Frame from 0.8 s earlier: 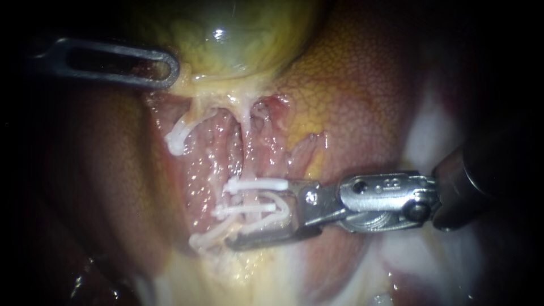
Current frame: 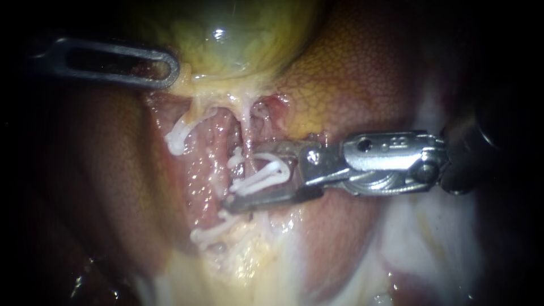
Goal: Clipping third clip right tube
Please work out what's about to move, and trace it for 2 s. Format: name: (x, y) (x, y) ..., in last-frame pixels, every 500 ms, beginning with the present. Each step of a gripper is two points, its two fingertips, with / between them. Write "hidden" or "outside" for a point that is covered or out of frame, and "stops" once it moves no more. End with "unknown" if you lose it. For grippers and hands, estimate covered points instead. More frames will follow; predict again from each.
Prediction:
white surgical clip: (261, 174) (256, 154) (250, 139) (247, 133) (245, 130)
right gripper: (224, 207)/(234, 149) (217, 186)/(226, 129) (210, 169)/(214, 115) (204, 155)/(208, 115) (201, 146)/(207, 116)

